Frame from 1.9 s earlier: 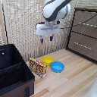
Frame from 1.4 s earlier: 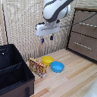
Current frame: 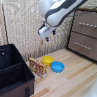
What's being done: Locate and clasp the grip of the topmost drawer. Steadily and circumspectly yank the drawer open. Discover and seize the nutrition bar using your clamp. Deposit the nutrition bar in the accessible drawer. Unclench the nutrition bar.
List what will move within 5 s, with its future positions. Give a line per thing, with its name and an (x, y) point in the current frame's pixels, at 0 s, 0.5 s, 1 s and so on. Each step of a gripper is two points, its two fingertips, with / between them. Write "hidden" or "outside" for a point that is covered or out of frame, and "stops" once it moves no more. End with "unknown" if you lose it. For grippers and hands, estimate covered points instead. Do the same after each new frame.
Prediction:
gripper: (54, 34)/(48, 40) (55, 33)/(50, 39) (56, 30)/(51, 37) (58, 24)/(53, 33) (66, 19)/(61, 28) (74, 19)/(69, 27) (80, 19)/(76, 27) (87, 19)/(83, 27) (91, 19)/(87, 28) (91, 21)/(88, 28) (90, 23)/(90, 25)

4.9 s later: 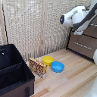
brown fabric top drawer: (86, 24) (84, 25) (83, 27) (80, 29) (79, 29) stops
gripper: (91, 22)/(89, 26) (88, 24)/(88, 25) (80, 27)/(79, 28) (73, 30)/(73, 32) (71, 30)/(70, 34) (66, 29)/(65, 37) (64, 28)/(63, 37) (70, 24)/(67, 33) (72, 24)/(67, 33) (69, 28)/(63, 36) (62, 31)/(54, 38)

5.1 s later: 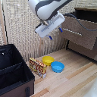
yellow patterned nutrition bar box: (38, 68) (38, 68) (38, 68) (38, 68) (38, 68) (37, 69) (37, 68) (38, 58) (42, 47) (43, 34) (44, 21)
gripper: (60, 32)/(52, 38) (51, 35)/(42, 39) (46, 43)/(38, 46) (39, 55)/(31, 58) (38, 64)/(30, 68) (37, 66)/(33, 69) (37, 66)/(35, 67) (38, 54)/(36, 55) (42, 44)/(40, 45) (43, 31)/(41, 32) (44, 19)/(41, 20)

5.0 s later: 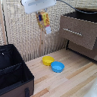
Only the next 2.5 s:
yellow patterned nutrition bar box: (44, 21) (48, 10) (57, 4) (67, 1) (76, 1) (83, 2)
gripper: (44, 19)/(41, 20) (49, 8)/(46, 9) outside outside outside outside

